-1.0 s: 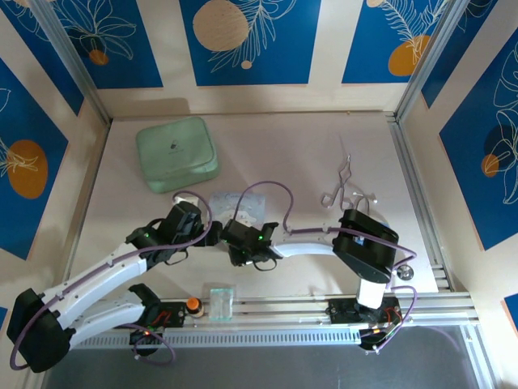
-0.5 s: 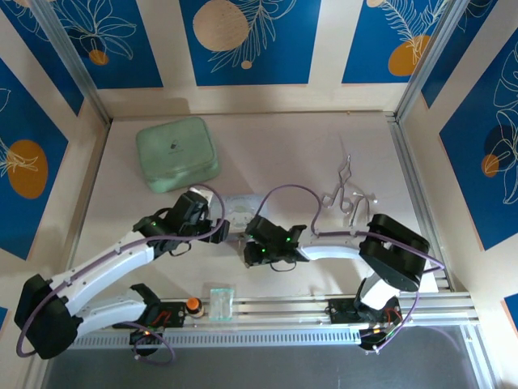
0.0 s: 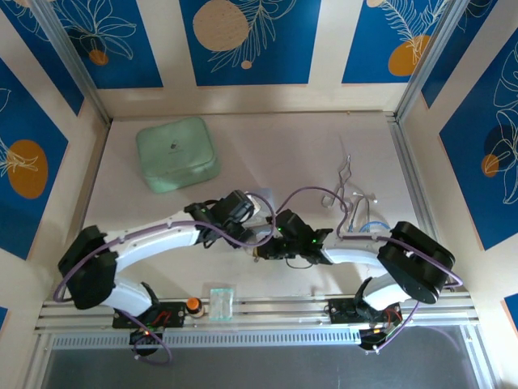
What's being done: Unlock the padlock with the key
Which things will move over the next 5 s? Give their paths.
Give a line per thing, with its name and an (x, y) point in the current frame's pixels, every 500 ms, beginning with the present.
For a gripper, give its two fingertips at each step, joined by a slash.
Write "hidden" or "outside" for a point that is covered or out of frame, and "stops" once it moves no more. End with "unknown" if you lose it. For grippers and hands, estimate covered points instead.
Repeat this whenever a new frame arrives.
light blue tin box: (245, 213) (251, 210) (251, 208) (250, 205) (249, 203) (249, 202) (250, 201) (251, 201) (248, 199) (241, 198) (234, 197)
brass padlock with keys: (253, 250) (259, 246) (262, 239) (265, 232) (269, 231) (272, 230) (275, 231) (277, 232) (280, 233) (285, 234) (289, 235)
robot's left gripper: (225, 211)/(243, 231) (234, 219)/(243, 232) (236, 221)/(246, 233) (239, 221)/(247, 233) (226, 218)/(242, 234) (226, 218)/(239, 233) (220, 217)/(234, 230) (203, 207)/(228, 222) (231, 209)/(256, 226) (207, 215)/(233, 228) (186, 209)/(214, 217)
robot's right gripper: (259, 249)/(261, 249) (264, 247)/(265, 247) (265, 241)/(265, 242) (270, 227)/(271, 228) (272, 228)/(273, 229) (272, 223)/(273, 224) (275, 226)/(275, 227) (279, 233)/(280, 234) (286, 234)/(288, 235) (290, 235)/(297, 237) (286, 233)/(301, 236)

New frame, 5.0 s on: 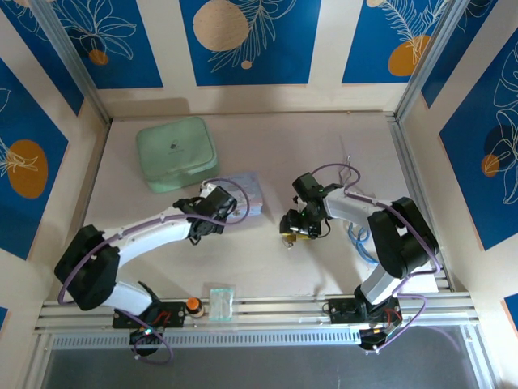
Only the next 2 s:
robot's left gripper: (186, 209)/(214, 217) (167, 198)/(199, 201) (140, 198)/(170, 196) (137, 192)/(166, 187) (149, 186)/(177, 186)
robot's right gripper: (286, 233)/(301, 236) (288, 209)/(315, 206) (330, 183)/(358, 184) (332, 182)/(358, 183) (329, 180)/(356, 180)

